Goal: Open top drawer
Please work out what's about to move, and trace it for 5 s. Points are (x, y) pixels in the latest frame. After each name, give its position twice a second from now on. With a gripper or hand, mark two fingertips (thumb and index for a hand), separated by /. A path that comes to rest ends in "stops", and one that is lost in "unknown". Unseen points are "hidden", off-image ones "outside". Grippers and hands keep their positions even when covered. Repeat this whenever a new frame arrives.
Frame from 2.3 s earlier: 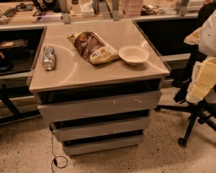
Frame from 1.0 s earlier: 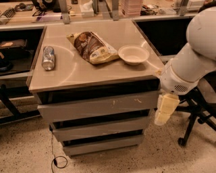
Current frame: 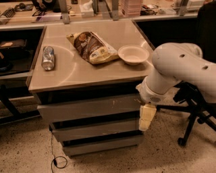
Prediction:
grey top drawer: (100, 101) (100, 101) (100, 101) (100, 101) (100, 101) (100, 103) (101, 107) (101, 109) stops
robot gripper with yellow fingers: (143, 129)/(137, 88) (140, 130)/(134, 89) (137, 129)/(130, 90) (134, 127)/(127, 90) (132, 127)/(126, 92) (135, 131)/(127, 94) (146, 135)/(134, 98) (159, 136)/(144, 93) (166, 136)/(150, 91) (169, 136)/(152, 89) (165, 135)/(149, 90)
human hand: outside outside outside (2, 143)/(1, 164) (3, 149)/(1, 168) outside outside outside outside outside outside

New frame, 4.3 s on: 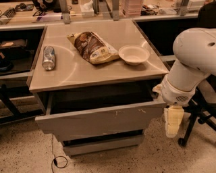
grey top drawer: (101, 109) (101, 109) (101, 109) (101, 109) (101, 109) (101, 109) (101, 110) (102, 112) (103, 116) stops
robot gripper with yellow fingers: (171, 136)/(154, 89) (166, 135)/(150, 90) (162, 135)/(146, 90) (156, 134)/(142, 91) (149, 133)/(137, 93) (147, 135)/(135, 97) (149, 139)/(136, 101) (157, 146)/(140, 106) (171, 156)/(149, 111) (179, 163)/(153, 113) (175, 161)/(151, 112)

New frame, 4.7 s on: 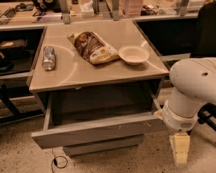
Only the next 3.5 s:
grey top drawer: (103, 116) (103, 116) (103, 116) (103, 116) (103, 116) (103, 116) (103, 118) (104, 121)
robot gripper with yellow fingers: (181, 165)/(155, 114) (172, 159)/(148, 112) (164, 154)/(142, 110) (157, 152)/(138, 110) (157, 153)/(137, 112) (157, 155)/(137, 114) (163, 161)/(141, 118) (172, 168)/(147, 122)

